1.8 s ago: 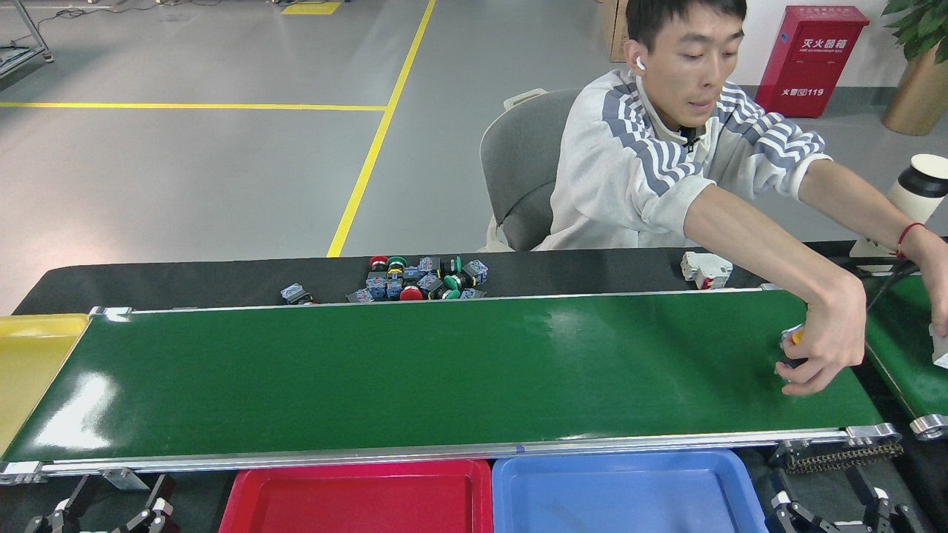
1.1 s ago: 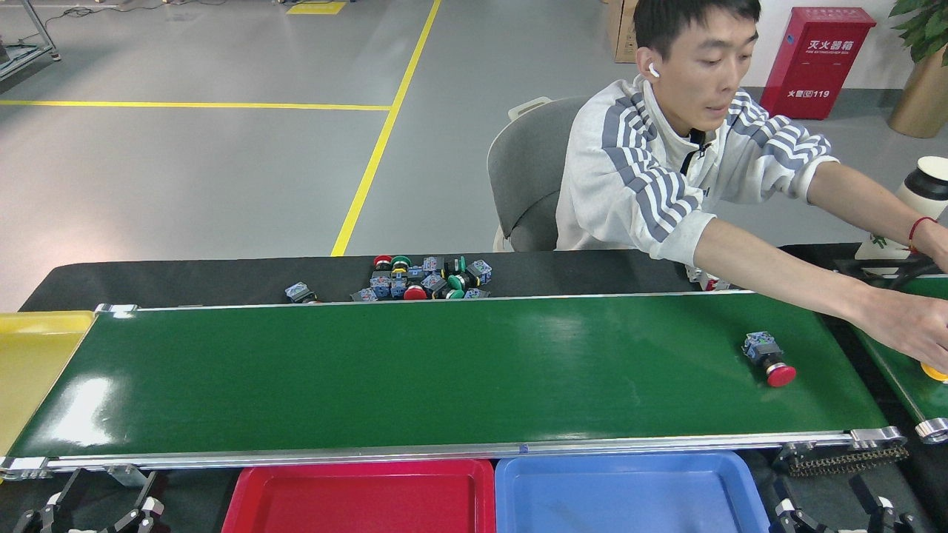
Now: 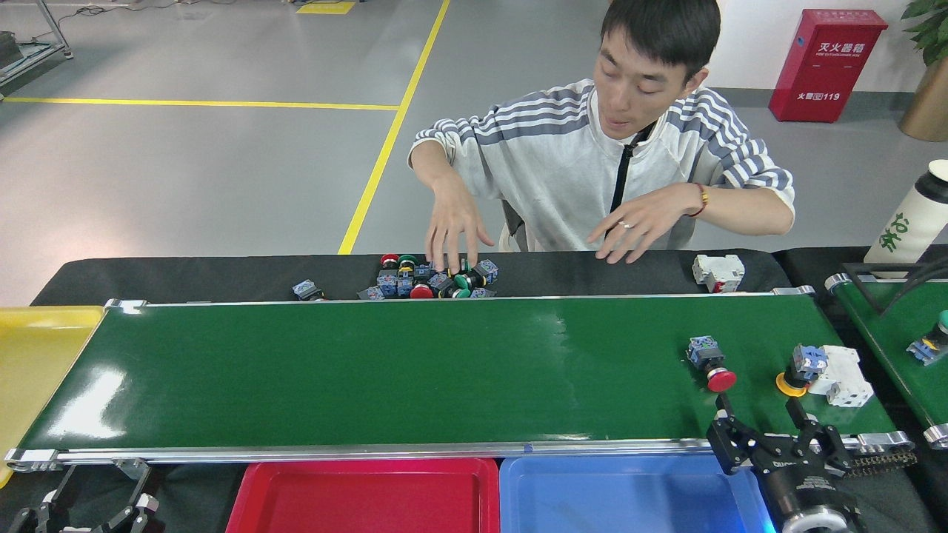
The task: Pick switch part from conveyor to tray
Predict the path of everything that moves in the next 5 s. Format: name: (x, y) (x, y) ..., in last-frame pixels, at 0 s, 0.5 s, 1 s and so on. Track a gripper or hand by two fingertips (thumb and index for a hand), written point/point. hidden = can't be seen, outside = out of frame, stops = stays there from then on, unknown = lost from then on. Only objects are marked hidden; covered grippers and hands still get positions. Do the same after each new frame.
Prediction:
red mushroom push button: (711, 363) (684, 364) (641, 366) (561, 369) hidden hidden hidden hidden hidden hidden hidden
yellow push button: (801, 370) (773, 372) (745, 373) (713, 375) (680, 375) (643, 375) (613, 375) (584, 374) (510, 404) (421, 444) hidden
white circuit breaker: (841, 376) (813, 379) (785, 381) (753, 381) (721, 382) (685, 382) (652, 381) (620, 380) (590, 381) (558, 382) (525, 382)
green mushroom push button: (932, 341) (879, 355) (830, 366) (799, 366) (769, 367) (732, 366) (703, 367) (671, 367) (638, 367) (606, 367) (575, 367)
green mushroom push button: hidden hidden hidden hidden hidden (835, 367) (805, 369) (773, 369) (741, 368) (708, 368) (676, 368)
small red push button: (440, 277) (515, 279) (638, 280) (891, 290) (922, 343) (868, 352) (833, 392) (800, 392) (767, 390) (735, 389) (704, 389)
white circuit breaker with red levers: (718, 272) (723, 274) (726, 275) (726, 275) (727, 275) (727, 275) (765, 295) (861, 364) (832, 377) (800, 376) (769, 375)
small green push button: (459, 268) (479, 273) (497, 277) (504, 277) (505, 277) (507, 277) (520, 277) (520, 277) (556, 277) (662, 264) (809, 296)
green mushroom push button: (476, 277) (504, 276) (521, 278) (504, 286) (505, 286) (507, 285) (520, 284) (520, 284) (556, 284) (669, 268) (829, 305)
red mushroom push button: (422, 281) (434, 280) (444, 280) stops
human hand on the left: (490, 244)/(472, 266) (494, 262)/(479, 277) (500, 277)/(487, 287) (508, 283)/(496, 290) (509, 284)/(497, 290) (510, 284)/(499, 290) (526, 283)/(515, 290) (525, 283)/(515, 290) (561, 284)/(550, 291) (659, 270)/(667, 278) (795, 323)/(826, 333)
human hand on the right: (590, 240)/(598, 256) (543, 252)/(557, 270) (588, 269)/(611, 287) (914, 289)/(943, 303) (921, 284)/(932, 291) (802, 323)/(832, 325) (744, 293)/(756, 302) (836, 343)/(862, 368) (752, 296)/(755, 321) (644, 248)/(640, 267) (637, 263)/(634, 274)
robot's left gripper: (89, 471)/(157, 474) (96, 469)/(164, 472) (127, 479)/(196, 482) (128, 470)/(195, 472) (152, 472)/(217, 476) (150, 471)/(212, 476) (136, 459)/(197, 465) (129, 471)/(197, 474) (129, 473)/(197, 474) (127, 479)/(195, 479) (131, 489)/(199, 489)
robot's right gripper: (792, 401)/(726, 398) (723, 377)/(662, 378) (662, 365)/(661, 365) (513, 402)/(512, 403) (451, 468)/outside (688, 456)/(627, 460) (678, 377)/(616, 384) (591, 348)/(575, 352) (540, 360)/(539, 360) (417, 443)/(360, 500) (628, 432)/(558, 438)

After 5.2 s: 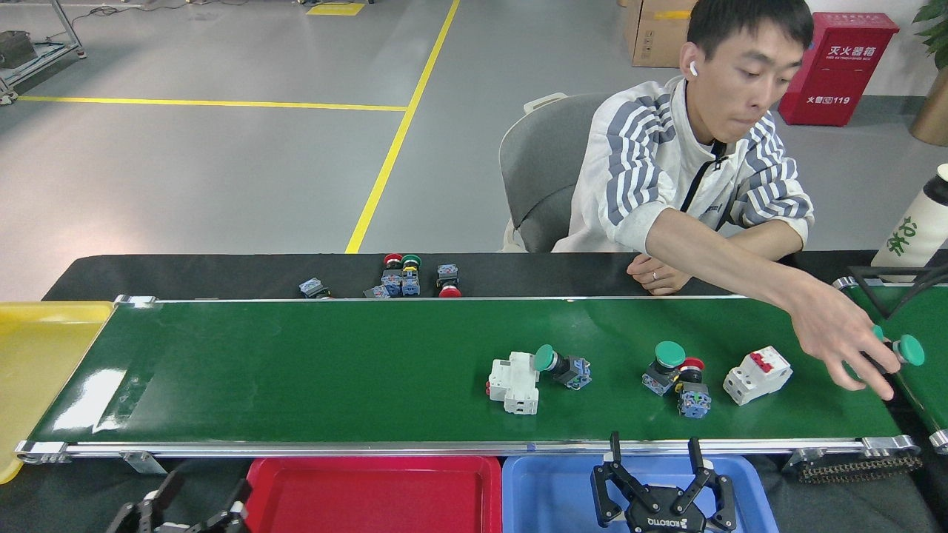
white circuit breaker: (512, 382) (473, 382) (442, 382) (424, 369) (392, 379) (324, 424) (315, 445) (399, 452) (524, 509) (570, 530) (575, 530)
green mushroom push button: (563, 367) (522, 366) (491, 366) (468, 366) (454, 366) (429, 368) (402, 369) (367, 371) (323, 376) (291, 376) (272, 373)
green mushroom push button: (664, 367) (621, 364) (587, 363) (540, 357) (501, 382) (452, 452) (408, 495) (395, 510) (388, 514) (389, 513) (395, 511)
small red push button: (692, 388) (651, 385) (617, 383) (566, 375) (528, 402) (486, 470) (463, 511) (456, 522) stops
white circuit breaker with red levers: (757, 375) (715, 370) (681, 369) (648, 369) (619, 370) (592, 372) (566, 373) (531, 374) (488, 375) (457, 376) (437, 376)
small green push button: (874, 341) (816, 344) (815, 351) (758, 351) (731, 353) (708, 356) (684, 359) (650, 359) (609, 357) (580, 358) (561, 360)
green mushroom push button: (895, 354) (815, 360) (784, 357) (750, 358) (722, 358) (697, 361) (670, 365) (635, 365) (592, 363) (561, 365) (540, 366)
small red push button: (391, 275) (381, 277) (378, 277) (378, 278) (471, 298) (698, 341) (764, 361) (727, 362) (684, 358) (655, 359) (636, 362)
green push button with yellow collar: (410, 275) (400, 277) (397, 277) (397, 278) (491, 298) (722, 344) (796, 362) (761, 362) (718, 358) (688, 358) (669, 362)
red mushroom push button: (449, 281) (438, 283) (436, 283) (431, 283) (522, 302) (760, 348) (835, 368) (799, 369) (755, 363) (725, 364) (707, 368)
red mushroom push button: (314, 290) (304, 293) (301, 293) (301, 293) (304, 292) (308, 290) (312, 288) (322, 282) (363, 257) (714, 268) (833, 353)
red mushroom push button: (376, 293) (366, 296) (363, 296) (363, 296) (365, 295) (370, 294) (375, 292) (374, 287) (369, 265) (699, 267) (803, 346)
human hand on the left: (859, 386)/(889, 397) (808, 340)/(827, 346) (824, 364)/(844, 382) (603, 220)/(609, 222) (516, 305)/(497, 317) (709, 354)/(721, 371) (741, 304)/(774, 318) (492, 178)/(468, 185) (419, 236)/(387, 246) (699, 292)/(703, 309) (812, 372)/(838, 384)
human hand on the right: (634, 262)/(628, 271) (622, 259)/(615, 269) (616, 259)/(607, 268) (612, 260)/(603, 267) (613, 260)/(603, 268) (620, 259)/(610, 267) (625, 260)/(616, 266) (622, 259)/(613, 266) (610, 258)/(601, 265) (611, 258)/(602, 265) (621, 259)/(612, 266)
robot's left gripper: (185, 479)/(247, 486) (343, 409)/(400, 433) (399, 396)/(456, 417) (413, 371)/(438, 379) (383, 368)/(389, 369) (289, 444)/(296, 445) (286, 459)/(293, 461) (384, 450)/(390, 455) (525, 495)/outside (416, 438)/(464, 489) (169, 480)/(238, 483)
robot's right gripper: (691, 442)/(619, 436) (683, 418)/(615, 412) (645, 389)/(582, 387) (555, 362)/(539, 364) (535, 358)/(534, 358) (499, 434)/(496, 436) (476, 478)/(418, 527) (780, 401)/(706, 393) (805, 430)/(734, 428) (764, 416)/(697, 421) (616, 392)/(559, 413)

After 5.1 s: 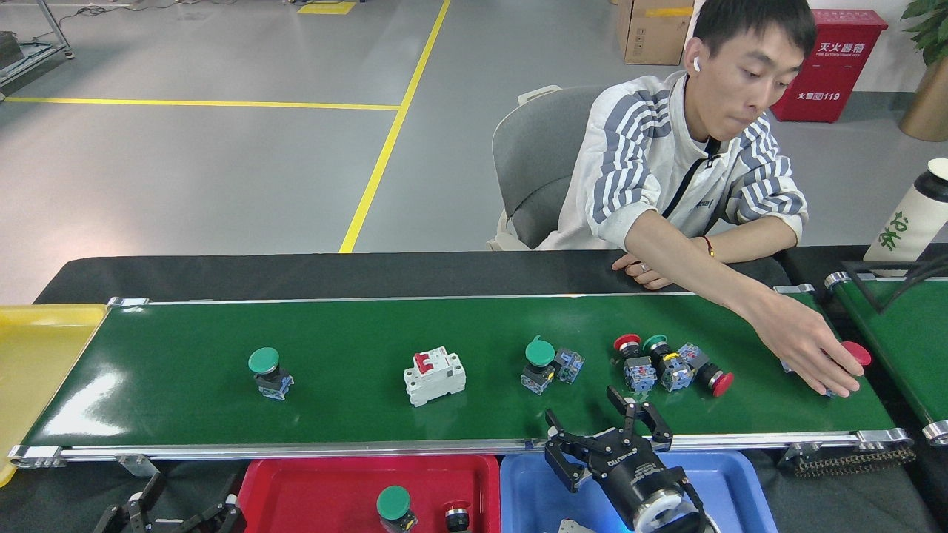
green mushroom push button: (270, 373) (239, 370) (216, 367) (210, 384) (224, 450) (258, 468) hidden (305, 532) stops
green mushroom push button: (396, 511) (398, 508) (396, 506) (392, 509) (390, 520) (383, 503) (362, 510) stops
white circuit breaker with red levers: (434, 376) (402, 374) (371, 374) (335, 376) (304, 378) (271, 379) (237, 381) (203, 383) (169, 382) (165, 376) (184, 370)
small green push button: (558, 360) (526, 357) (490, 343) (458, 361) (385, 481) (433, 492) (447, 486) stops
green mushroom push button: (538, 366) (505, 363) (478, 351) (451, 374) (397, 515) (409, 494) (379, 474) stops
small red push button: (634, 363) (603, 364) (572, 362) (538, 362) (508, 363) (477, 364) (445, 365) (412, 367) (379, 369) (350, 368) (324, 367)
green push button with yellow collar: (667, 363) (636, 364) (604, 363) (569, 363) (539, 363) (508, 364) (477, 365) (445, 367) (412, 369) (383, 368) (355, 367)
red mushroom push button: (705, 369) (674, 371) (641, 370) (606, 369) (576, 370) (544, 370) (512, 372) (478, 373) (445, 375) (415, 374) (388, 373)
red mushroom push button: (840, 366) (803, 374) (768, 373) (732, 372) (701, 372) (668, 372) (635, 373) (601, 375) (566, 375) (536, 373) (511, 359)
red mushroom push button: (807, 358) hidden (798, 380) (762, 378) (732, 379) (701, 379) (669, 381) (635, 381) (602, 381) (569, 378) (536, 369)
human hand on the left: (819, 383)/(847, 394) (848, 309)/(870, 311) (790, 256)/(809, 256) (682, 201)/(693, 198) (683, 212)/(695, 218) stops
human hand on the right: (622, 259)/(613, 266) (625, 261)/(616, 268) (627, 256)/(618, 262) (634, 240)/(625, 243) outside outside outside outside outside outside outside
robot's left gripper: (165, 479)/(234, 480) (185, 393)/(248, 388) (209, 361)/(236, 359) (215, 367)/(218, 367) (247, 433)/(251, 435) (282, 459)/(309, 477) (241, 458)/(295, 488) (149, 450)/(214, 443) (111, 406)/(175, 394) (162, 372)/(187, 368) (190, 360)/(195, 360)
robot's right gripper: (606, 391)/(550, 413) (555, 356)/(503, 378) (477, 351)/(477, 351) (442, 350)/(441, 351) (402, 453)/(364, 521) (441, 418)/(400, 478) (608, 367)/(556, 394) (786, 463)/(717, 452) (682, 406)/(618, 414) (589, 385)/(531, 403) (536, 364)/(517, 370)

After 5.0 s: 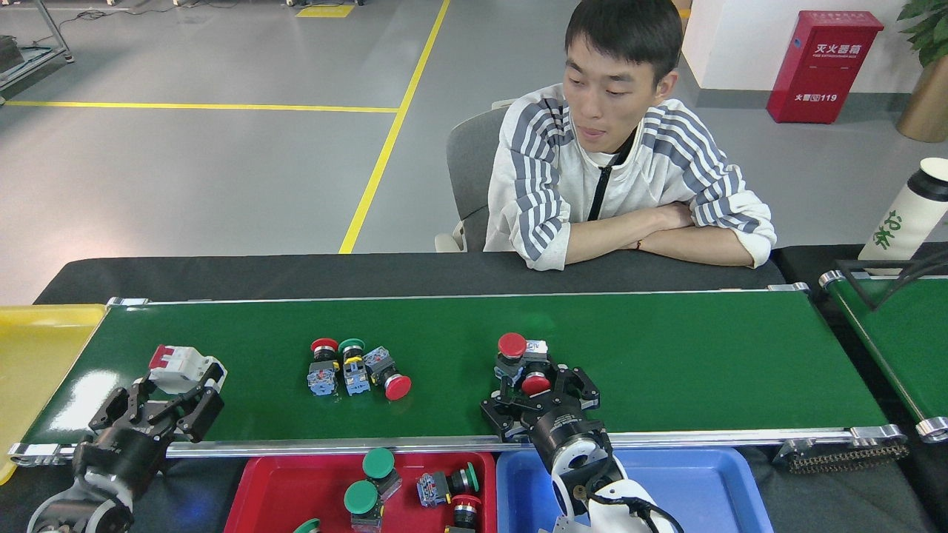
white circuit breaker with red levers: (185, 370) (245, 465) (289, 475) (297, 471) (350, 453) (492, 509) hidden hidden hidden hidden hidden
small red push button: (323, 367) (302, 366) (269, 366) (240, 367) (209, 368) (169, 374) (135, 377) (111, 375) (74, 378) (36, 385) (15, 398)
green push button with yellow collar: (354, 367) (333, 366) (300, 367) (271, 367) (238, 368) (201, 374) (167, 377) (142, 375) (105, 378) (66, 384) (31, 389)
red mushroom push button: (387, 373) (365, 373) (332, 375) (303, 375) (271, 375) (233, 382) (198, 384) (171, 382) (136, 385) (98, 391) (59, 397)
red mushroom push button: (510, 358) (504, 356) (432, 449) (422, 500) (400, 517) (395, 519) (394, 521) (397, 520) (394, 521) (391, 523) (386, 524)
red mushroom push button: (535, 369) (527, 363) (455, 437) (427, 511) hidden hidden hidden hidden hidden hidden hidden
human hand on the left: (683, 210)/(695, 216) (692, 213)/(704, 219) (692, 213)/(704, 219) (692, 213)/(704, 219) (691, 213)/(703, 219) (684, 210)/(696, 215) (681, 209)/(692, 214) (686, 210)/(697, 216) (682, 209)/(694, 215) (662, 208)/(672, 214) (498, 215)/(498, 225)
robot's left gripper: (192, 362)/(197, 362) (255, 451)/(259, 454) (301, 463)/(305, 466) (308, 457)/(313, 461) (350, 435)/(354, 440) (556, 532)/outside (523, 493)/outside (259, 405)/(317, 432) (154, 462)/(223, 460) (149, 471)/(218, 466) (145, 474)/(214, 468)
robot's right gripper: (532, 364)/(518, 369) (525, 362)/(524, 363) (462, 425)/(443, 444) (427, 466)/(381, 532) (636, 355)/(573, 378) (880, 450)/(802, 440) (876, 454)/(798, 447) (862, 454)/(786, 450) (815, 460)/(745, 467) stops

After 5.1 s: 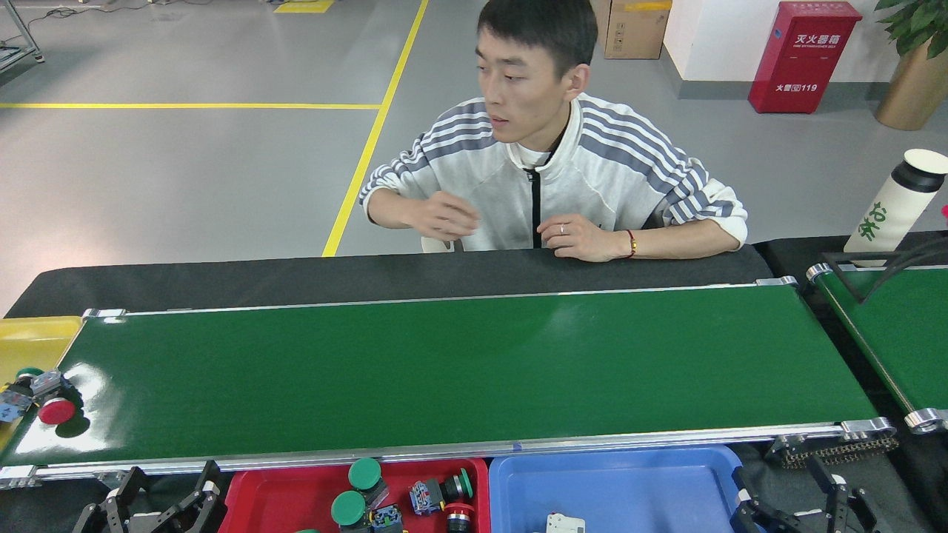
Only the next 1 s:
green push button with yellow collar: (27, 389) (7, 395) (4, 394)
red mushroom push button: (53, 398) (13, 407) (12, 417)
human hand on the left: (477, 216)/(476, 227) (84, 305)/(26, 312) (38, 391)/(4, 388)
human hand on the right: (545, 224)/(538, 231) (590, 270)/(584, 289) (594, 274)/(601, 290)
robot's right gripper: (812, 460)/(743, 470) (818, 461)/(748, 469) (832, 461)/(760, 468)

